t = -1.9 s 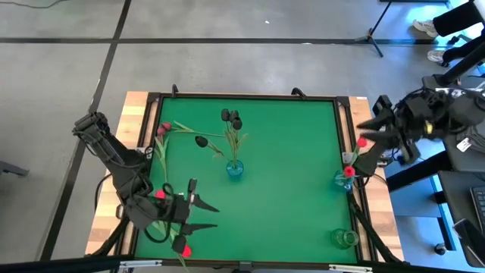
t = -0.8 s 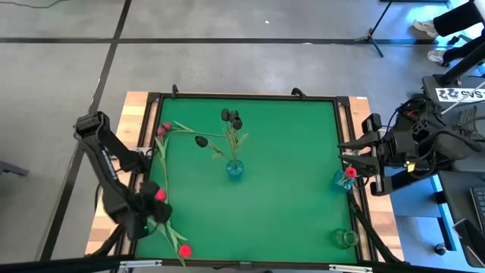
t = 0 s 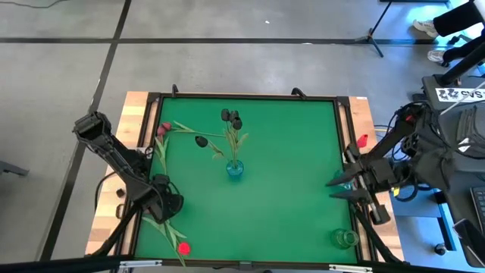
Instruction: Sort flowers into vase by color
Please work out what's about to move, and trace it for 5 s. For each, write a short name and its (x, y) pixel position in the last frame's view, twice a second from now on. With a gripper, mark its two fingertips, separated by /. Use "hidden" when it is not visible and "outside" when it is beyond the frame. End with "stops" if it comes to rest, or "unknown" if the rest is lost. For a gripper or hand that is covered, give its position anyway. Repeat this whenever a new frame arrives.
red tulip: (170, 225) (170, 225) (171, 224) (171, 224) (174, 212) (177, 201) (180, 190) (194, 199) (208, 207) (223, 215) (245, 215)
red tulip: (171, 224) (171, 224) (171, 223) (172, 222) (175, 215) (178, 207) (181, 199) stops
robot's left gripper: (160, 199)/(168, 201) (154, 203)/(162, 205) (159, 202)/(167, 203) (162, 199)/(170, 201) (166, 197)/(174, 198) (172, 191)/(174, 192) (184, 170)/(185, 170) (200, 186)/(200, 186) (220, 208)/(220, 209) (226, 212)/(226, 213) (247, 213)/(247, 214)
robot's right gripper: (330, 195)/(326, 186) (330, 181)/(328, 172) (329, 181)/(327, 172) (330, 179)/(328, 171) (330, 180)/(328, 171) (331, 179)/(329, 170) (333, 178)/(330, 169) (332, 182)/(329, 173) (317, 211)/(314, 201) (304, 233)/(299, 217) (275, 229)/(269, 209)

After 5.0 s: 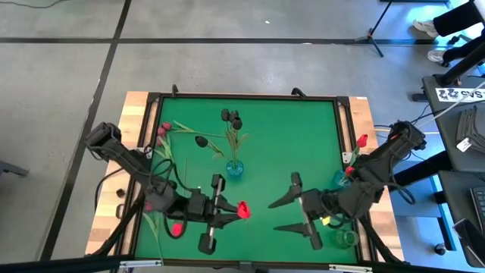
red tulip: (245, 215) (265, 207) (292, 200) (319, 193) (346, 186) (358, 194) (350, 179) (351, 181) (347, 184) stops
robot's left gripper: (247, 213)/(247, 214) (267, 206)/(267, 207) (267, 203)/(267, 204) (254, 207)/(254, 217) (199, 267)/outside (207, 259)/(203, 271) (213, 252)/(210, 265) (221, 242)/(219, 254) stops
robot's right gripper: (275, 229)/(269, 209) (267, 222)/(261, 202) (264, 211)/(262, 201) (268, 203)/(268, 201) (341, 187)/(341, 187) (358, 193)/(358, 193) (352, 177)/(352, 177) (352, 178)/(352, 178) (347, 184)/(347, 184) (348, 186)/(348, 185) (350, 188)/(350, 187)

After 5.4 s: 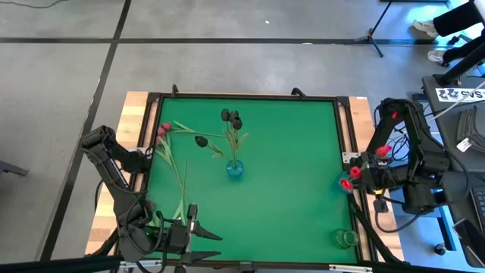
red tulip: (365, 165) (363, 164) (360, 159) stops
robot's left gripper: (222, 240)/(221, 252) (222, 240)/(221, 252) (222, 240)/(221, 252) (221, 243)/(219, 255) (222, 240)/(221, 253) (222, 241)/(221, 253) (222, 240)/(221, 253) (220, 245)/(218, 257) (195, 254)/(195, 264) (191, 241)/(191, 250) (176, 227)/(178, 235)
robot's right gripper: (348, 187)/(348, 185) (349, 189)/(347, 181) (354, 181)/(352, 173) (359, 178)/(356, 171) (366, 188)/(363, 182) (370, 210)/(367, 204) (368, 238)/(365, 230) (358, 258)/(355, 249) (339, 244)/(337, 235) (308, 224)/(309, 216) (303, 233)/(303, 225)

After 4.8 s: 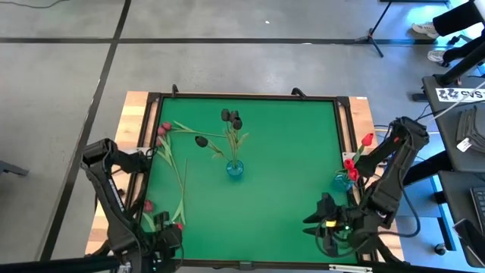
red tulip: (181, 199) (181, 199) (181, 198) (182, 196) (194, 202) (219, 216) (244, 230) (258, 224) stops
robot's left gripper: (180, 236)/(181, 245) (177, 211)/(182, 216) (181, 197)/(186, 201) (181, 197)/(184, 199) (176, 201)/(177, 202) (210, 231)/(210, 232) (231, 233)/(231, 233) (252, 219)/(252, 222) (244, 229)/(245, 237) (211, 254)/(211, 261) (209, 252)/(209, 259)
robot's right gripper: (303, 231)/(304, 223) (302, 236)/(303, 228) (302, 236)/(303, 228) (302, 236)/(303, 228) (302, 236)/(303, 228) (302, 237)/(302, 229) (303, 241)/(303, 232) (289, 238)/(289, 229) (283, 237)/(283, 229) (277, 245)/(276, 235) (291, 247)/(292, 238)

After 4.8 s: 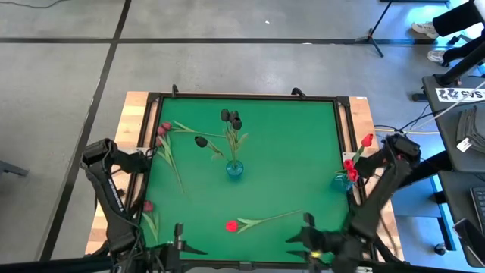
red tulip: (259, 221) (259, 221) (259, 221) (259, 221) (259, 221) (259, 221) (259, 221) (259, 221) (263, 225) (283, 221) (293, 215)
robot's left gripper: (207, 254)/(207, 261) (212, 248)/(212, 254) (215, 244)/(215, 250) (212, 247)/(212, 254) (214, 243)/(214, 250) (220, 236)/(220, 243) stops
robot's right gripper: (285, 250)/(285, 241) (280, 245)/(282, 236) (267, 241)/(268, 233) (272, 237)/(274, 229) (283, 232)/(285, 225) (273, 230)/(274, 223) (270, 224)/(272, 214) (274, 221)/(275, 213) (276, 220)/(276, 219) (299, 224)/(299, 224) (308, 224)/(310, 217)

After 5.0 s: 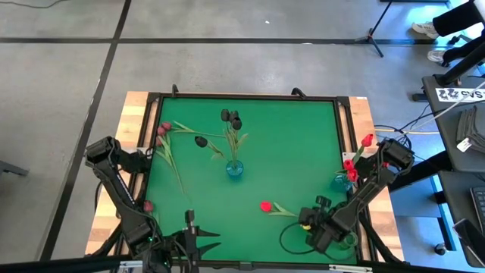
red tulip: (293, 215) (293, 215) (292, 214) (293, 211) (307, 203) (321, 195) (332, 188) (337, 186) (347, 181) (349, 176) (349, 172)
robot's left gripper: (220, 236)/(221, 242) (220, 236)/(220, 242) (220, 235)/(221, 242) (220, 235)/(221, 242) (220, 236)/(220, 243) (232, 217)/(233, 223) (242, 199)/(244, 204) (245, 191)/(247, 197) (246, 187)/(248, 192) (246, 189)/(248, 194) (243, 194)/(245, 199)
robot's right gripper: (308, 224)/(310, 217) (292, 217)/(295, 209) (293, 216)/(293, 215) (293, 212)/(293, 212) (316, 204)/(316, 204) (335, 188)/(335, 188) (331, 188)/(331, 188) (337, 185)/(337, 185) (350, 182)/(350, 182) (377, 175)/(377, 175) (370, 151)/(370, 151)

